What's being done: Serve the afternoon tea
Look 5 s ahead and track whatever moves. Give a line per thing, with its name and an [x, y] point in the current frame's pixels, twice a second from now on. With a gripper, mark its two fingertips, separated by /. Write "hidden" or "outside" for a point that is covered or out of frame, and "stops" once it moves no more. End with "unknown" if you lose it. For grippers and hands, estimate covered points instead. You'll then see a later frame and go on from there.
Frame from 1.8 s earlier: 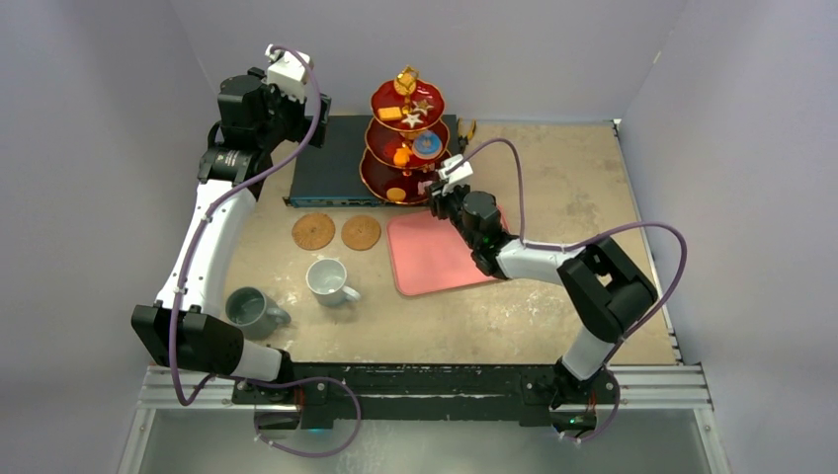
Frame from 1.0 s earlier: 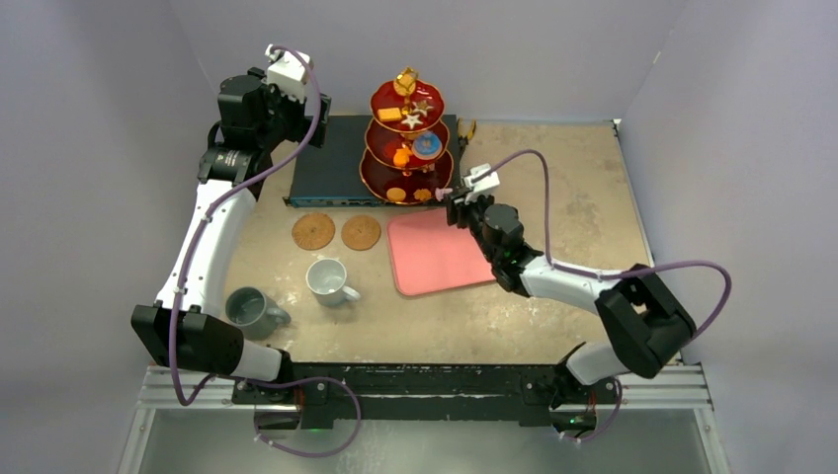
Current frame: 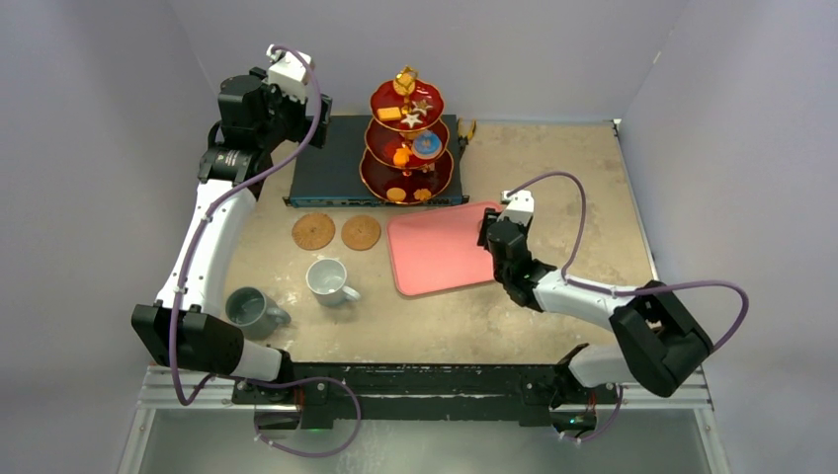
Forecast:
pink tongs: hidden hidden hidden hidden hidden hidden hidden hidden hidden [474, 212] [449, 189]
brown croissant: hidden hidden [479, 224] [479, 224] [479, 224] [476, 223] [472, 222] [470, 221] [469, 221] [468, 207] [440, 181]
robot's right gripper: [488, 221]/[508, 223] [487, 217]/[507, 220] [490, 216]/[499, 218] [490, 211]/[496, 211] [489, 214]/[500, 215] [485, 213]/[498, 215] [464, 218]/[481, 219] [466, 220]/[488, 221] [466, 218]/[482, 219] [471, 204]/[481, 203] [444, 179]/[455, 178]

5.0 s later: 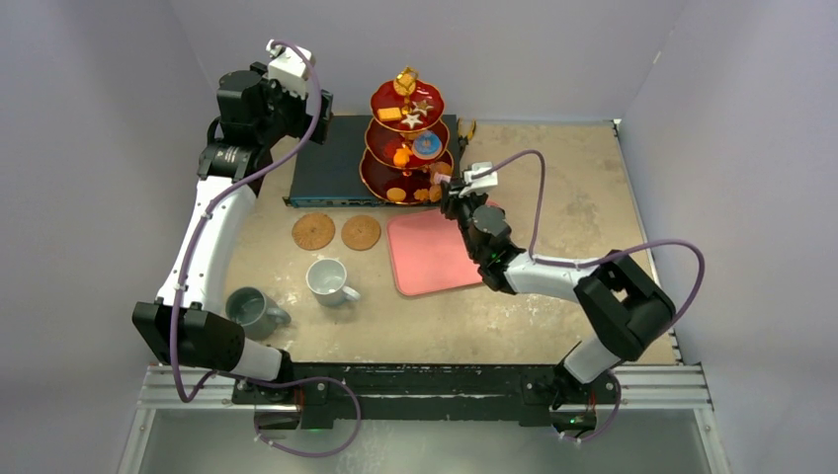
pink tongs: [449, 189] [442, 188] [439, 186] [443, 192] [453, 218] [452, 244] [429, 240] [416, 229] [416, 229] [417, 228] [426, 226]
robot's right gripper: [444, 179]/[455, 178] [437, 175]/[450, 173] [432, 173]/[453, 171] [437, 170]/[458, 167] [451, 203]/[469, 202] [441, 253]/[456, 257] [444, 248]/[459, 257] [447, 238]/[468, 248] [393, 249]/[409, 246] [383, 263]/[395, 259] [403, 266]/[406, 265]

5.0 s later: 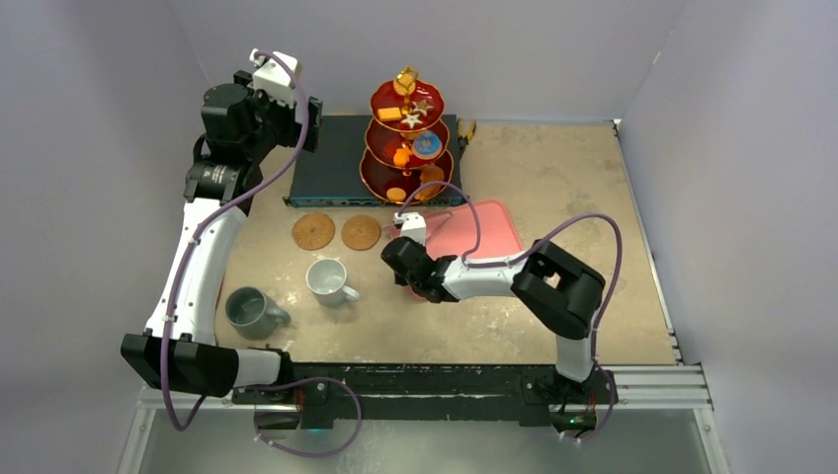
pink tray: [460, 247] [517, 244] [561, 245] [569, 246] stops
pink tongs: [422, 227] [488, 222] [535, 218] [544, 215] stops
round cork coaster: [360, 233] [360, 233] [360, 233] [360, 233] [361, 234] [367, 239] [395, 257] [425, 274] [435, 278] stops
round cork coaster: [313, 232] [313, 232] [313, 232] [313, 232] [313, 232] [313, 232] [313, 232] [314, 230] [321, 231] [339, 252] [347, 265]
robot's left gripper: [276, 101]/[321, 118] [279, 113]/[322, 129] [284, 141]/[325, 156] [272, 161]/[311, 173] [245, 180]/[284, 189] [255, 211]/[290, 222] [268, 211]/[300, 226] [288, 211]/[309, 227] [298, 210]/[314, 224] [325, 234]/[339, 251] [326, 231]/[346, 250]
robot's right gripper: [400, 265]/[404, 264] [459, 252]/[460, 252] [500, 235]/[502, 235] [460, 204]/[479, 205] [351, 228]/[366, 221] [348, 240]/[358, 234] [382, 257]/[389, 254] [420, 274]/[426, 272] [434, 257]/[440, 256] [431, 258]/[444, 255] [386, 288]/[398, 273]

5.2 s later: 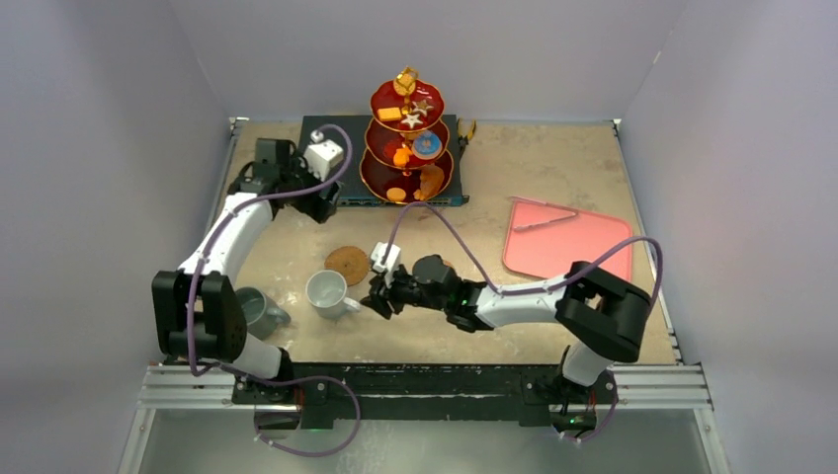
white mug: [330, 295] [328, 296] [327, 296] [376, 275] [416, 259] [431, 258] [436, 262] [437, 265] [428, 270] stops
dark grey mug: [254, 313] [254, 313] [254, 313] [254, 313] [254, 313] [254, 313] [254, 313] [254, 313] [254, 313] [253, 314] [273, 302]
robot's left gripper: [311, 191]/[335, 211] [254, 213]/[278, 235] [224, 261]/[243, 282] [220, 265]/[239, 287] [223, 268]/[240, 290] [225, 271]/[240, 295] [224, 273]/[238, 297] [228, 280]/[241, 305] [227, 285]/[240, 310] [238, 298]/[243, 309] [274, 281]/[275, 283]
robot's right gripper: [360, 301]/[368, 283] [342, 309]/[346, 296] [347, 302]/[349, 296] [380, 274]/[384, 269] [432, 266]/[436, 262] [442, 268]/[447, 265] [443, 271]/[448, 268] [444, 276]/[449, 273] [437, 279]/[446, 273] [434, 258]/[448, 249] [385, 268]/[398, 252]

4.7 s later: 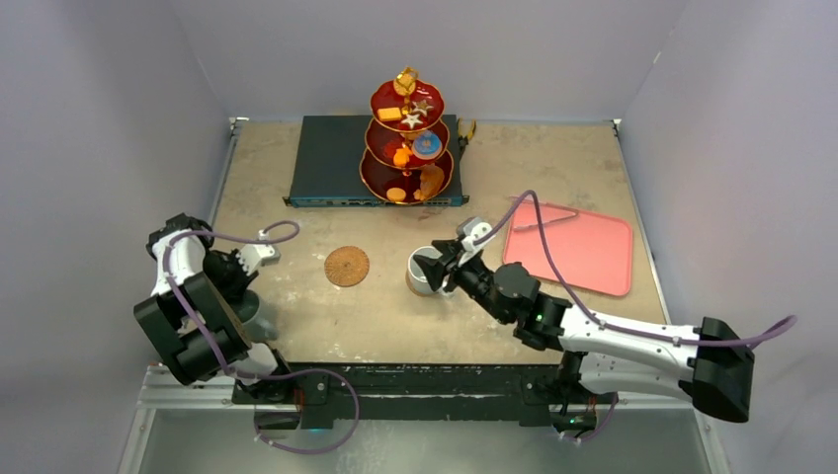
dark grey mug: [251, 316] [293, 291] [301, 284] [292, 280] [288, 278] [287, 276] [288, 273] [301, 264] [344, 259] stops
robot's left gripper: [244, 300]/[245, 302] [291, 271]/[293, 273] [292, 266]/[297, 272] [283, 244]/[303, 265] [246, 226]/[271, 239] [222, 211]/[254, 219] [223, 214]/[255, 220] stops
robot's right gripper: [414, 255]/[430, 242] [366, 289]/[376, 272] [324, 310]/[331, 290] [309, 304]/[312, 287] [312, 298]/[322, 271] [299, 296]/[308, 277] [310, 291]/[312, 286] [323, 279]/[327, 274] [361, 278]/[365, 273] stops

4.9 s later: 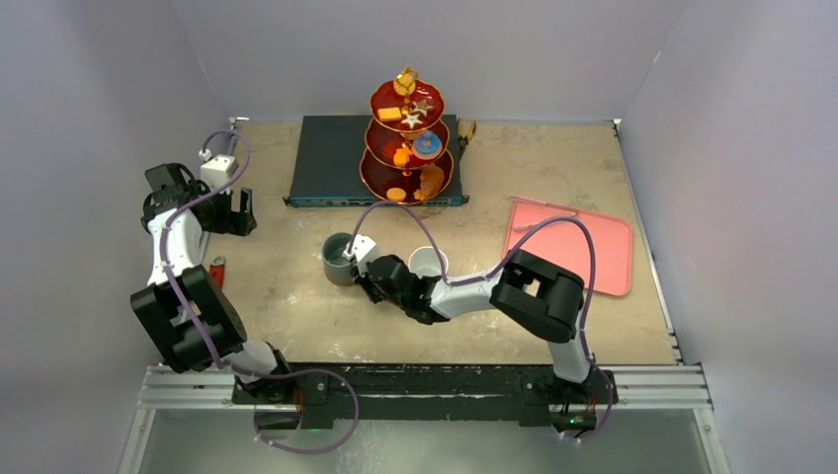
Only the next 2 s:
robot's left gripper: [223, 218]/[256, 224] [226, 220]/[259, 225] [260, 211]/[293, 218] [285, 222]/[318, 226] [287, 230]/[321, 235]
robot's right gripper: [359, 279]/[363, 275] [342, 279]/[369, 253] [403, 197]/[439, 181] [545, 205]/[580, 219] [564, 202]/[597, 221]

